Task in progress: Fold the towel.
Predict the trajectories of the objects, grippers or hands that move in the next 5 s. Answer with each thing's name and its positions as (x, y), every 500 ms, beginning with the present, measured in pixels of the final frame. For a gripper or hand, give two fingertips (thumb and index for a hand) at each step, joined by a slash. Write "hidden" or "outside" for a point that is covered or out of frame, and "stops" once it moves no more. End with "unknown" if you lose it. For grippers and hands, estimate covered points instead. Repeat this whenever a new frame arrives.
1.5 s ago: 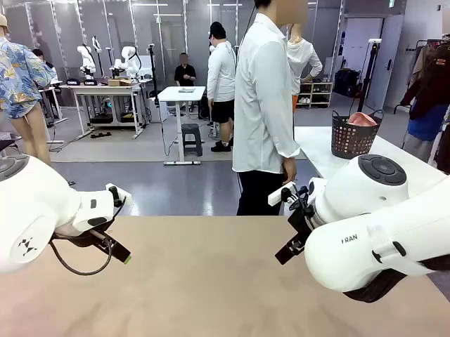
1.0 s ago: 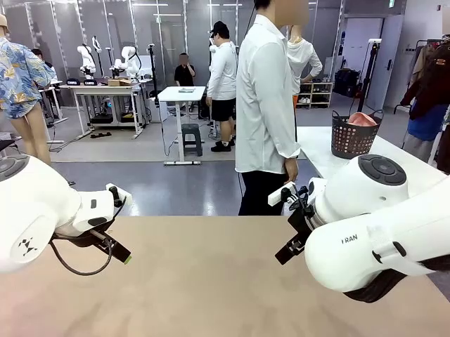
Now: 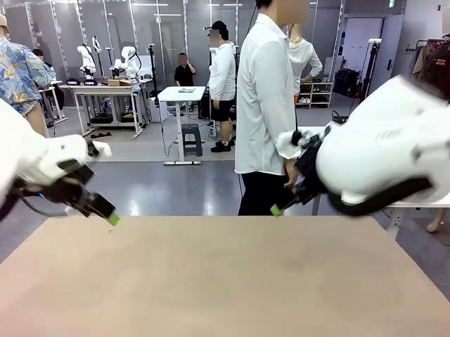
black perforated basket: hidden hidden (355, 136) (355, 136) (355, 136) (330, 140) (313, 152) (305, 174) (297, 197) (311, 207) (324, 218)
pink towel: hidden hidden (356, 131) (356, 131) (356, 131) (332, 136) (315, 147) (306, 170) (298, 193) (290, 170) (282, 146)
hand on the left: (298, 178)/(290, 185) (299, 174)/(291, 181) (300, 171)/(292, 178) (323, 124)/(321, 131) (347, 121)/(354, 134) (312, 125)/(321, 138) (291, 133)/(300, 144) (289, 147)/(300, 154) (288, 160)/(300, 164) (265, 145)/(273, 149) (242, 129)/(246, 134)
hand on the right: outside outside outside outside (300, 129)/(296, 136) (303, 127)/(304, 132) (308, 132)/(313, 137) (316, 147)/(324, 157) (323, 162)/(335, 178) (337, 175)/(349, 183) (350, 188)/(364, 188)
robot's left gripper: (117, 226)/(93, 216) (43, 161)/(38, 176) outside outside stops
robot's right gripper: (300, 207)/(274, 217) (347, 178)/(337, 164) (443, 186)/outside outside stops

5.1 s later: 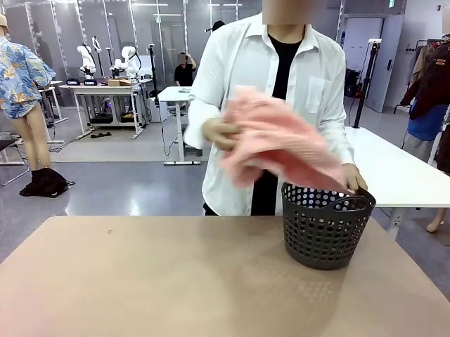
pink towel: (280, 142) (230, 198) (180, 255) (191, 236) (188, 225) (194, 229) (198, 227) (200, 219) (202, 213) stops
hand on the left: (238, 126)/(240, 131) (211, 152)/(210, 162) (184, 178)/(180, 193) (211, 110)/(213, 117) (191, 80)/(193, 86) (218, 99)/(228, 110) (191, 144)/(198, 159) (141, 154)/(148, 166) (118, 144)/(126, 155) (112, 142)/(121, 154) (108, 141)/(116, 152)
hand on the right: (353, 190)/(366, 190) (310, 167)/(320, 170) (268, 145)/(273, 150) (221, 127)/(211, 138) (219, 100)/(210, 119) (227, 100)/(219, 109) (253, 121)/(247, 130) (280, 143)/(274, 157) (298, 146)/(291, 161) (302, 143)/(294, 157) (298, 143)/(290, 156)

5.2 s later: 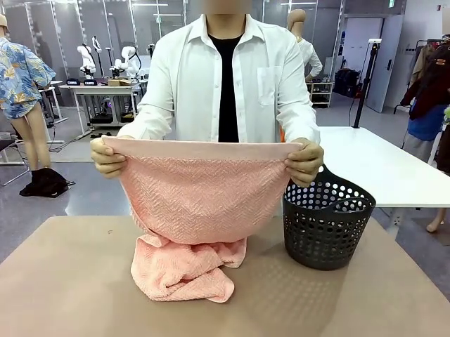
pink towel: (201, 212) (200, 211) (199, 210) (198, 208) (198, 205) (197, 203) (196, 200) stops
hand on the left: (106, 141)/(114, 151) (105, 140)/(112, 151) (103, 139)/(109, 150) (101, 135)/(106, 147) (98, 131)/(102, 143) (96, 129)/(99, 140) (96, 127)/(100, 138) (94, 127)/(98, 139) (91, 128)/(96, 140) stops
hand on the right: (297, 143)/(288, 156) (297, 141)/(289, 154) (297, 139)/(289, 153) (298, 136)/(291, 149) (299, 133)/(293, 145) (299, 130)/(293, 142) (299, 127)/(293, 138) (298, 127)/(292, 137) (297, 127)/(290, 138) (295, 127)/(288, 138) (293, 128)/(287, 139)
robot's left gripper: outside outside outside (20, 98)/(10, 57) (88, 102)/(93, 64) (107, 117)/(118, 83) (115, 137)/(127, 109) (114, 154)/(125, 128) (120, 164)/(130, 140) (121, 161)/(124, 154) (122, 162)/(124, 157)
robot's right gripper: outside (427, 89)/(419, 115) (427, 88)/(421, 114) (400, 81)/(399, 113) (314, 84)/(320, 119) (287, 87)/(295, 120) (275, 102)/(282, 131) (271, 121)/(278, 148) (267, 135)/(273, 161) (266, 157)/(267, 164) (265, 158)/(266, 163)

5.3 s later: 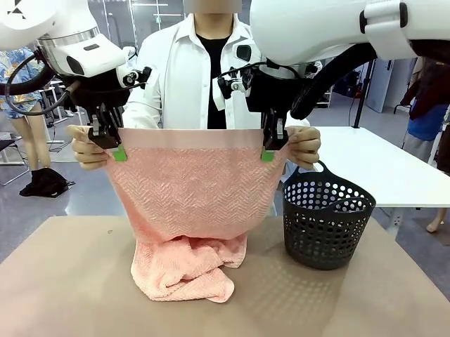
pink towel: (193, 201) (194, 203) (194, 204) (192, 195) (193, 190) (194, 195) (193, 195) (194, 192) (199, 185) (204, 180) (207, 177)
hand on the left: (89, 128)/(94, 141) (123, 183)/(127, 196) (156, 237)/(160, 250) outside outside outside outside outside (192, 148)/(188, 159) (195, 137)/(193, 147) (177, 109)/(179, 118)
hand on the right: (292, 128)/(286, 140) (271, 180)/(266, 194) (250, 232)/(247, 249) outside outside outside outside outside outside (275, 117)/(273, 128) (280, 116)/(276, 126)

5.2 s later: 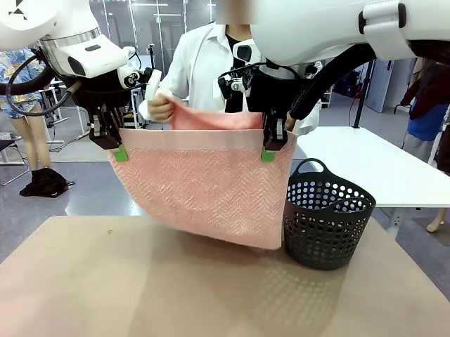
pink towel: (208, 176) (194, 193) (193, 196) (193, 196) (194, 196) (196, 196) (196, 194) (195, 191) (196, 189) stops
hand on the left: (169, 98)/(174, 106) (98, 126)/(101, 137) (88, 131)/(87, 142) (88, 132)/(89, 141) (90, 132)/(92, 141) (99, 129)/(99, 140) (99, 126)/(99, 136) (94, 122)/(92, 130) (90, 117)/(90, 124) (88, 114)/(91, 119) (88, 113)/(89, 117)
hand on the right: (281, 115)/(278, 125) (286, 126)/(290, 137) (290, 130)/(295, 138) (290, 128)/(294, 136) (290, 126)/(293, 135) (290, 126)/(292, 134) (290, 122)/(289, 130) (288, 117)/(286, 122) (290, 112)/(286, 116) (292, 109)/(288, 113) (292, 108)/(288, 112)
robot's left gripper: (124, 160)/(124, 159) (124, 160)/(124, 159) (124, 160)/(124, 159) (124, 160)/(124, 159) (122, 163)/(125, 154) (115, 163)/(124, 140) (104, 137)/(115, 109) (112, 130)/(122, 102) (119, 139)/(129, 113) (132, 148)/(134, 144) (132, 143)/(132, 143)
robot's right gripper: (266, 160)/(266, 161) (266, 160)/(266, 161) (266, 160)/(266, 161) (266, 160)/(266, 161) (265, 153)/(267, 166) (267, 142)/(270, 159) (270, 105)/(275, 134) (265, 98)/(270, 127) (260, 109)/(264, 135) (259, 136)/(260, 141) (261, 137)/(261, 137)

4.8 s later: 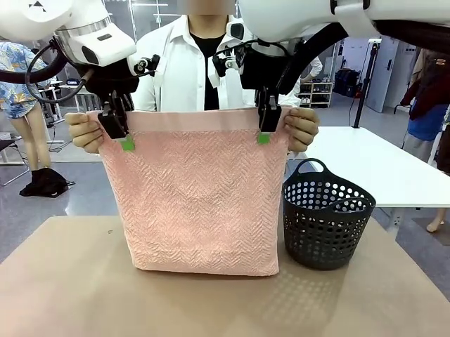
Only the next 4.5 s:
pink towel: (197, 188) (196, 186) (195, 188) (193, 182) (193, 163) (193, 157) (195, 132) (192, 155) stops
hand on the left: (89, 114)/(90, 119) (88, 112)/(88, 115) (93, 131)/(101, 141) (154, 242)/(141, 259) outside outside (131, 78)/(131, 88) (98, 108)/(96, 117) (98, 110)/(94, 118) (98, 112)/(93, 120)
hand on the right: (292, 108)/(288, 113) (292, 107)/(288, 111) (290, 131)/(281, 143) (247, 217)/(252, 232) (268, 182)/(270, 196) (273, 149)/(273, 162) (283, 79)/(283, 90) (288, 111)/(288, 121) (289, 110)/(289, 118) (289, 109)/(289, 116)
robot's right gripper: (259, 129)/(262, 143) (260, 136)/(261, 138) stops

